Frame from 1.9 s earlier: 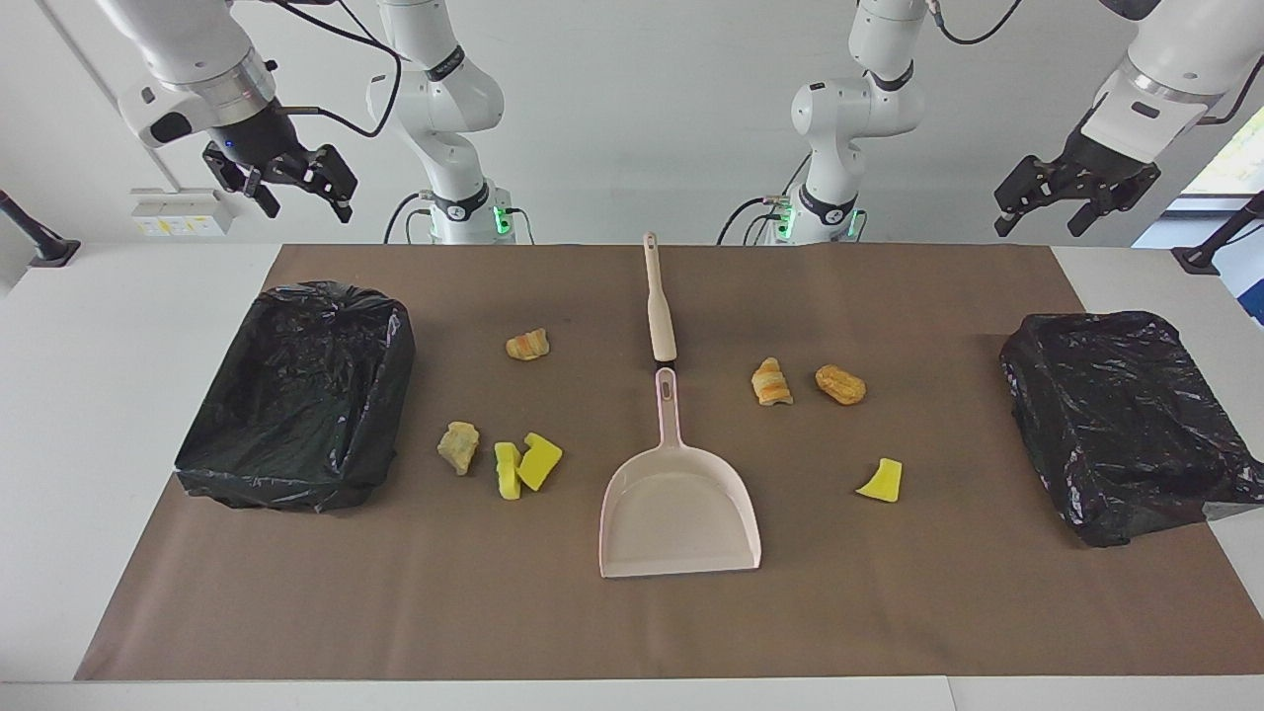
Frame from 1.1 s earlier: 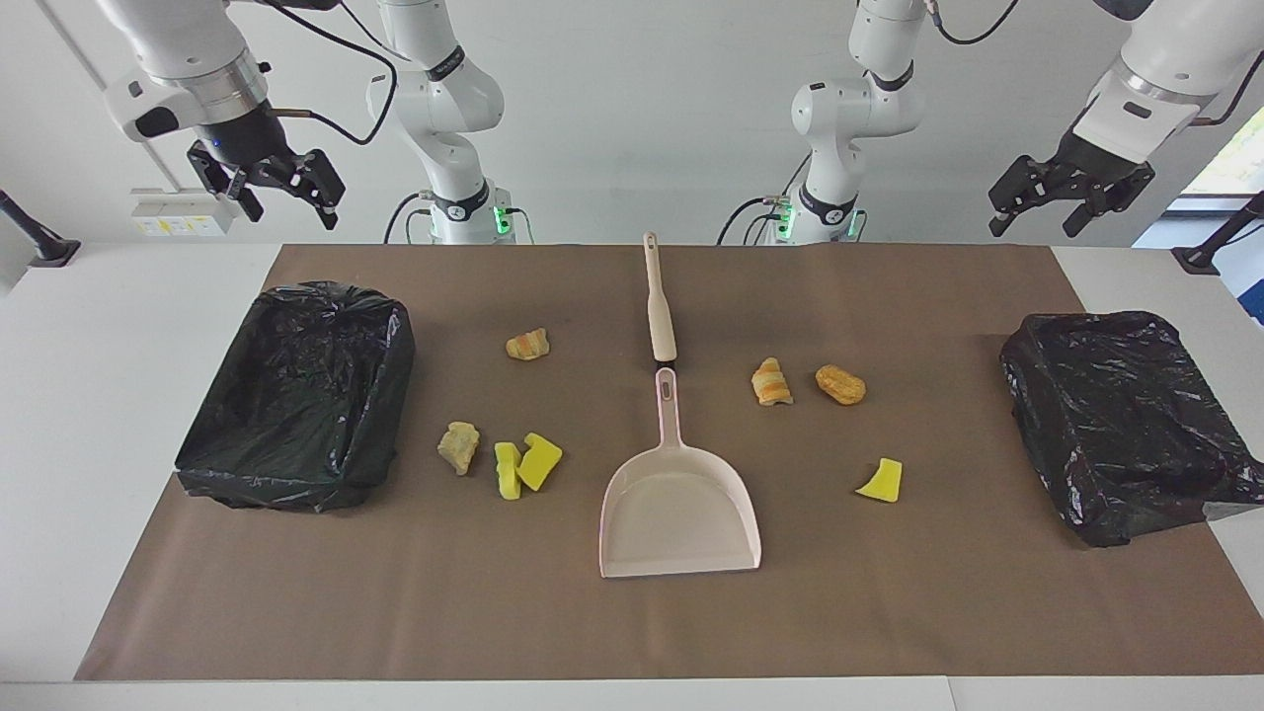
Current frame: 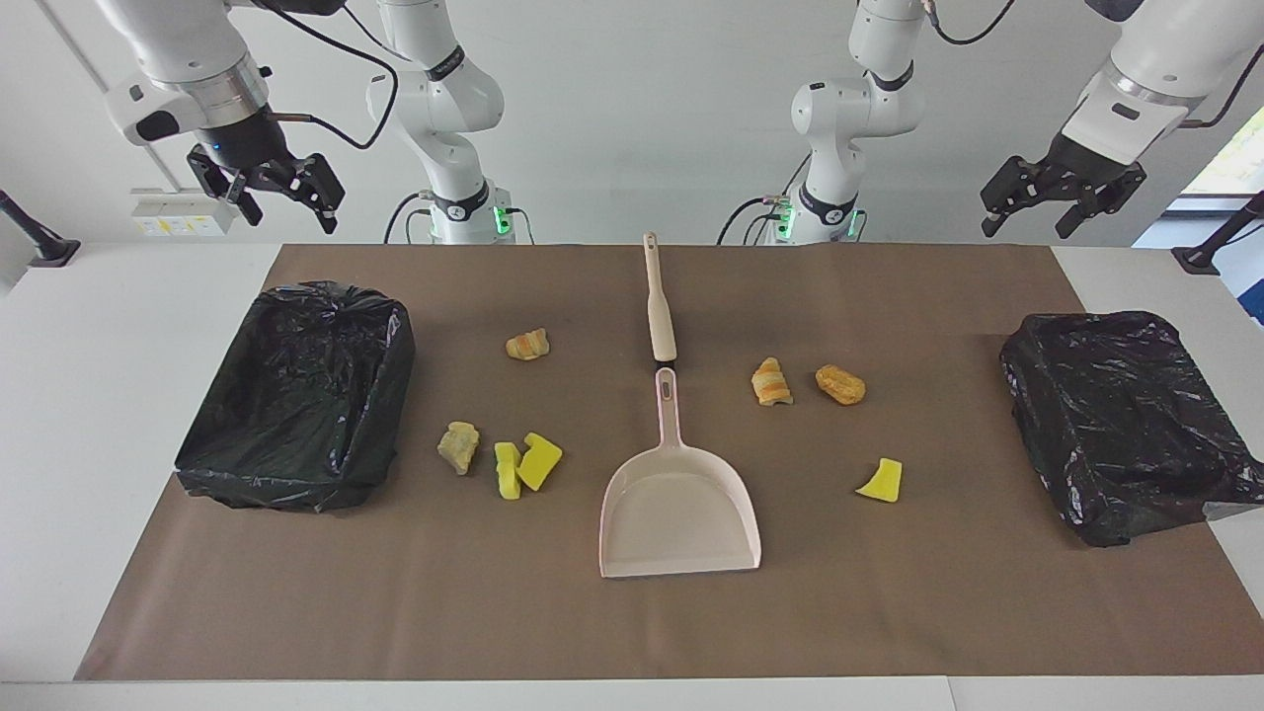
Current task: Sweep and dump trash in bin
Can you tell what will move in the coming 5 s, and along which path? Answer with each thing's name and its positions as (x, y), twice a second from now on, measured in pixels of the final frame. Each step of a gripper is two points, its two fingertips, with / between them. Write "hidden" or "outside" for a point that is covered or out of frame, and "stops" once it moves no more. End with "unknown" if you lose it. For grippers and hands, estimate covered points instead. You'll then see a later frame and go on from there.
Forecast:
beige hand brush: (660, 308) (660, 308) (660, 308) (660, 308) (660, 308) (660, 308) (660, 308) (660, 308) (664, 311) (694, 331) (756, 354)
striped croissant piece: (770, 381) (770, 381) (770, 381) (770, 381) (770, 381) (770, 381) (770, 381) (770, 381) (770, 381) (770, 381) (800, 383)
robot's left gripper: (992, 231)/(1061, 231) (989, 231)/(1059, 231) (955, 229)/(1026, 233) (934, 227)/(1004, 233) (857, 239)/(923, 240) (727, 268)/(785, 269) (646, 258)/(695, 262) (628, 259)/(673, 264) (638, 265)/(664, 268) (665, 269)/(679, 269) (740, 298)/(754, 296)
robot's right gripper: (260, 221)/(329, 229) (260, 221)/(329, 229) (260, 221)/(329, 228) (259, 220)/(328, 228) (261, 218)/(329, 226) (262, 218)/(330, 225) (263, 217)/(331, 225) (263, 217)/(331, 225) (263, 216)/(331, 224) (271, 219)/(340, 225) (335, 276)/(407, 279)

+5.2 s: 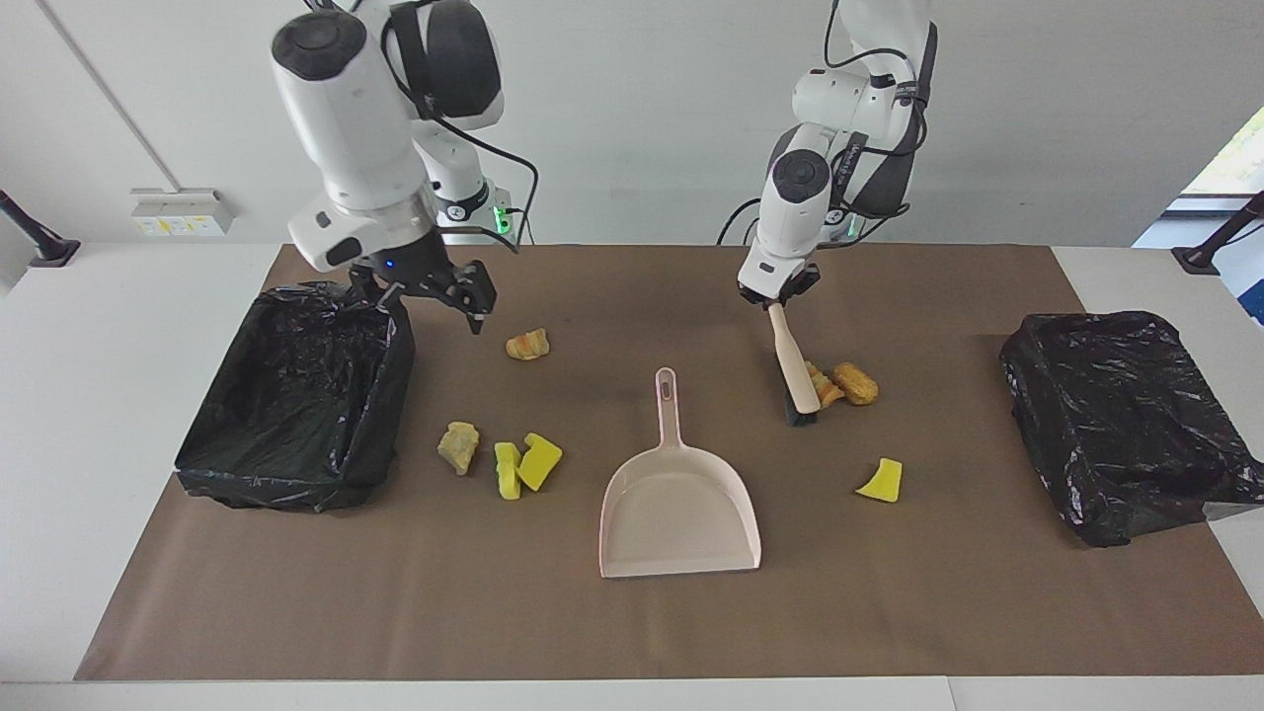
pink dustpan: (677, 506) (677, 506) (677, 506) (677, 506) (674, 502) (664, 481) (665, 423) (674, 396) (675, 378) (685, 365) (691, 361)
beige hand brush: (792, 365) (845, 391) (907, 455) (935, 506) (907, 500) (869, 429) (859, 392) (875, 358) (904, 351) (906, 345) (938, 350)
striped croissant piece: (822, 385) (859, 399) (852, 401) (848, 403) (852, 402) (854, 396) (847, 376) stops
golden oval nugget: (853, 381) (877, 381) (876, 380) (875, 379) (875, 379) (876, 378) stops
yellow sponge wedge: (881, 480) (881, 480) (881, 480) (881, 480) (878, 467) (871, 429) hidden (843, 407) stops
robot's left gripper: (764, 306)/(778, 304) (807, 329)/(821, 325) (856, 387)/(869, 382) (869, 462)/(878, 455) (844, 459)/(851, 450) (800, 395)/(807, 384) (796, 366)/(802, 354) (813, 320)/(822, 309) (854, 308)/(866, 300) (854, 293)/(867, 287) (893, 298)/(907, 293)
robot's right gripper: (406, 324)/(475, 329) (555, 367)/(618, 373) (632, 401)/(689, 404) (638, 410)/(691, 409) (659, 415)/(678, 415) (640, 394)/(658, 392) (602, 347)/(618, 338) (587, 362)/(596, 347) (583, 367)/(586, 351) (602, 356)/(604, 341) (612, 356)/(613, 341)

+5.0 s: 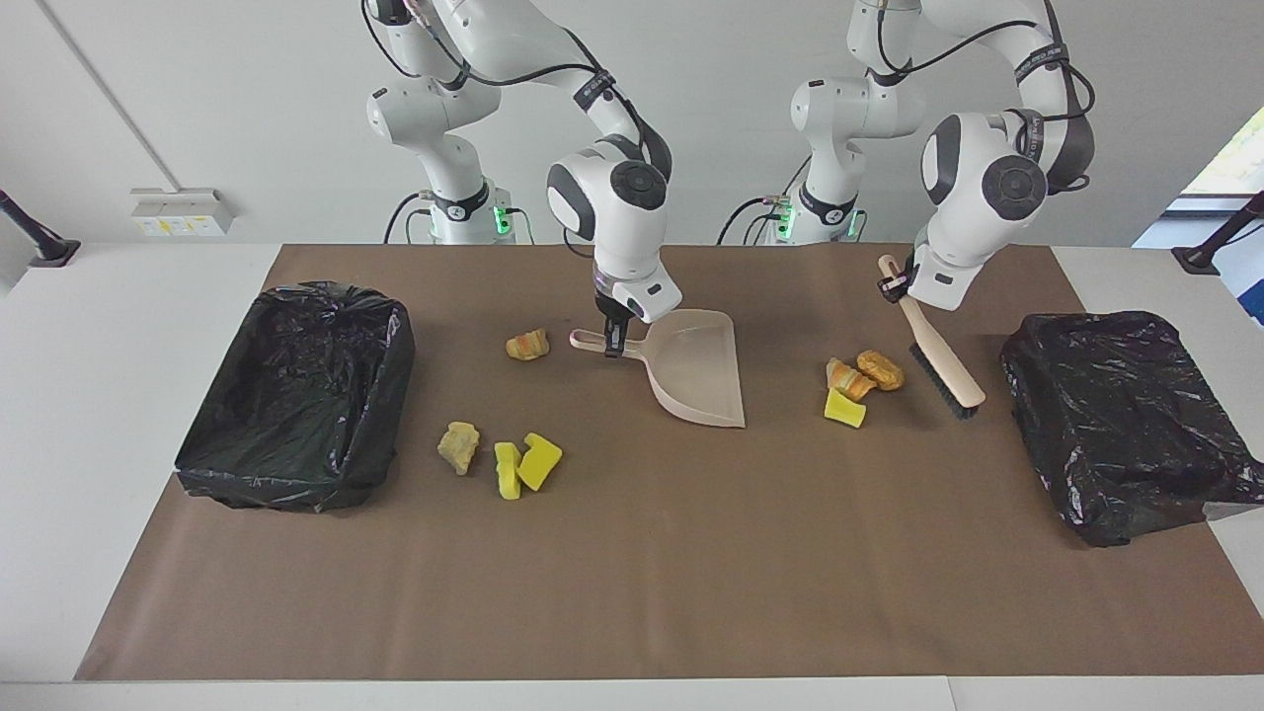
pink dustpan: (691, 361) (701, 355) (701, 355) (701, 356) (699, 357) (699, 357) (699, 357) (699, 357) (691, 360) (664, 363) (558, 353)
beige hand brush: (938, 350) (914, 355) (882, 364) (777, 351) (748, 325) (822, 342) (809, 342) (758, 329) (759, 314) (763, 283) (742, 266)
striped croissant piece: (849, 377) (849, 377) (832, 377) (759, 370) (736, 352) (731, 352) (719, 350) (694, 347) (684, 348) (659, 351) (558, 338)
golden oval nugget: (879, 369) (879, 369) (860, 367) (782, 365) (782, 371) (782, 371) (764, 365) (725, 352) (714, 353) (689, 357) (585, 348)
yellow sponge wedge: (843, 407) (843, 407) (830, 407) (758, 406) (718, 387) (693, 387) (693, 387) (693, 387) (684, 390) (653, 393) (542, 383)
robot's left gripper: (893, 298)/(907, 293) (895, 299)/(910, 298) (881, 310)/(896, 313) (788, 295)/(802, 301) (756, 264)/(770, 270) (833, 289)/(847, 291) (809, 286)/(822, 289) (751, 269)/(765, 272) (734, 252)/(748, 251) (749, 226)/(762, 224) (706, 212)/(719, 211)
robot's right gripper: (612, 356)/(613, 341) (624, 347)/(626, 332) (623, 346)/(625, 332) (623, 345)/(624, 331) (623, 345)/(624, 331) (623, 345)/(624, 331) (623, 345)/(624, 331) (623, 345)/(624, 331) (621, 346)/(623, 332) (585, 343)/(589, 329) (491, 321)/(500, 306)

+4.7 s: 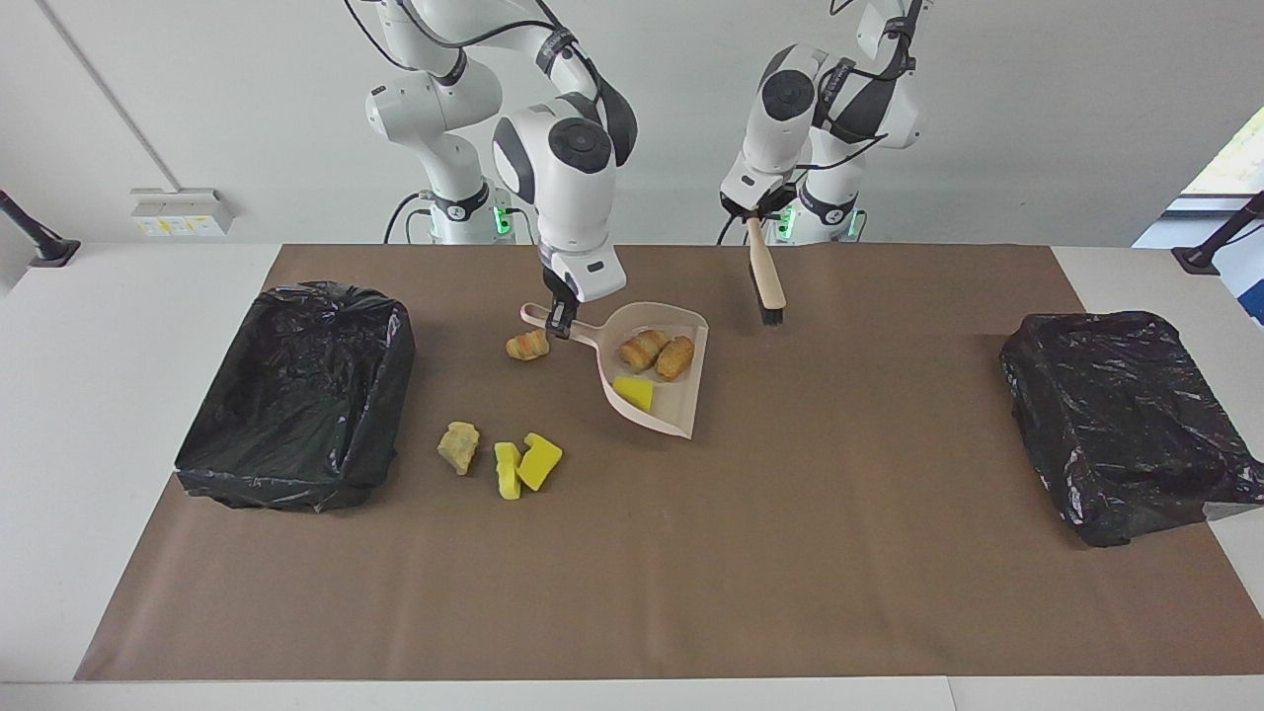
pink dustpan: (648, 363) (491, 346) (334, 328) (232, 321) (195, 332) (191, 335) (184, 334) (180, 329) (174, 322) (163, 315) (181, 301)
beige hand brush: (764, 269) (726, 265) (687, 261) stops
striped croissant piece: (644, 350) (494, 330) (344, 310) (241, 304) (210, 316) (227, 324) (257, 339) (276, 357) stops
golden oval nugget: (673, 357) (518, 341) (363, 324) (263, 317) (237, 330) (270, 352) (297, 369) stops
yellow sponge wedge: (634, 393) (472, 375) (310, 357) (212, 346) (190, 361) (205, 368) (211, 369) (211, 364) (219, 357) (240, 373) (255, 395)
robot's left gripper: (741, 219)/(755, 217) (686, 211)/(698, 210) (667, 218)/(679, 217) (658, 220)/(683, 219) (685, 269)/(734, 268) (782, 289)/(842, 287) (905, 238)/(974, 238) (968, 215)/(1041, 220) stops
robot's right gripper: (559, 336)/(565, 321) (420, 306)/(432, 291) (241, 282)/(257, 267) (109, 270)/(126, 256) (76, 291)/(89, 275) (74, 300)/(85, 283) (63, 300)/(72, 283) (58, 297)/(66, 279) (47, 287)/(54, 267) (51, 285)/(57, 265) (35, 230)/(47, 212)

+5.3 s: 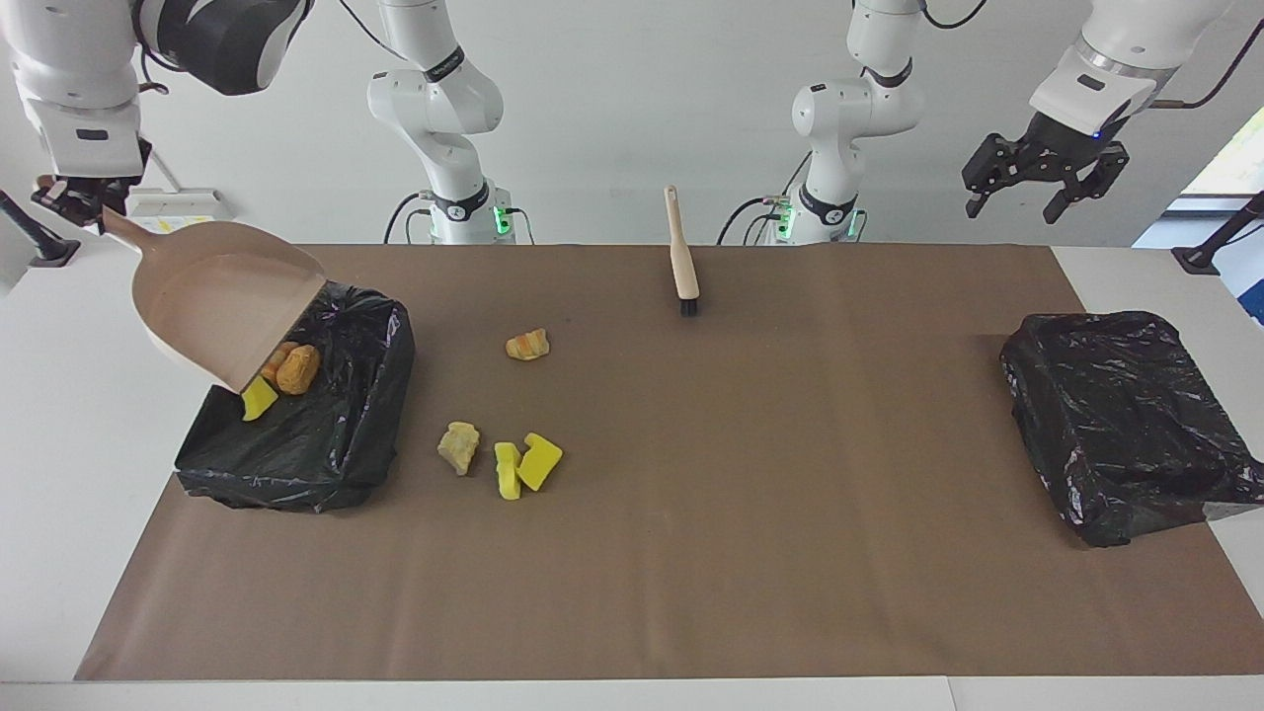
pink dustpan: (217, 294) (347, 351) (468, 393) (575, 425) (671, 450) (723, 462) stops
robot's left gripper: (976, 212)/(1048, 216) (980, 211)/(1052, 214) (980, 211)/(1052, 215) (979, 211)/(1051, 214) (979, 211)/(1051, 214) (979, 211)/(1051, 214) (979, 211)/(1051, 214) (951, 227)/(1024, 233) (830, 318)/(895, 327) (705, 376)/(760, 382) (702, 400)/(753, 402)
robot's right gripper: (98, 230)/(117, 215) (274, 261)/(297, 252) (429, 295)/(451, 290) (561, 330)/(581, 328) (674, 354)/(693, 353) (706, 379)/(724, 378) (683, 345)/(737, 343) (661, 236)/(713, 230) (651, 214)/(698, 208) stops

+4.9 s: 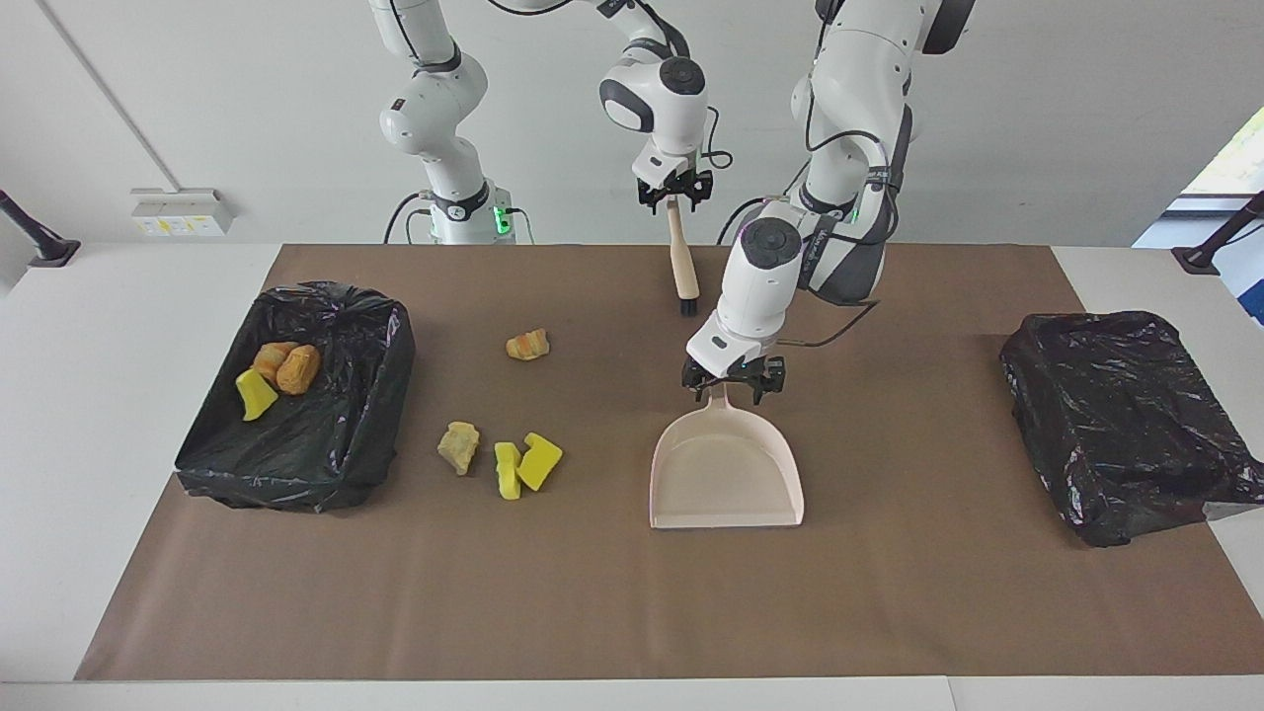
pink dustpan: (723, 462) (727, 462) (725, 460) (721, 446) (715, 397) (702, 368) (706, 371) (721, 390) (725, 396) (719, 401) (713, 400)
beige hand brush: (681, 259) (679, 259) (648, 245) (569, 257) (462, 367) (454, 412) (494, 414) (559, 383) (501, 387) (549, 395) (617, 379)
pale beige chunk: (458, 446) (458, 446) (458, 446) (458, 446) (458, 446) (467, 444) (497, 437) (580, 413) (589, 411) (594, 408) (649, 390)
narrow yellow sponge strip: (508, 470) (508, 470) (508, 470) (508, 470) (508, 470) (510, 470) (520, 470) (593, 450) (603, 446) (602, 446) (670, 415)
yellow sponge block: (539, 460) (539, 460) (539, 460) (539, 460) (539, 460) (541, 460) (548, 460) (618, 440) (630, 436) (630, 436) (708, 418)
robot's left gripper: (700, 397)/(753, 400) (708, 403)/(735, 404) (728, 397)/(747, 401) (755, 386)/(770, 395) (767, 360)/(776, 375) (752, 333)/(757, 348) (757, 337)/(763, 352) (775, 355)/(783, 370) (779, 359)/(787, 373) (772, 359)/(782, 372) (762, 359)/(772, 372)
robot's right gripper: (656, 211)/(693, 209) (667, 214)/(679, 214) (639, 197)/(652, 198) (555, 204)/(569, 205) (448, 303)/(464, 304) (430, 351)/(446, 353) (482, 355)/(497, 355) (555, 322)/(570, 320) (488, 322)/(504, 322) (528, 344)/(542, 342) (600, 319)/(613, 314)

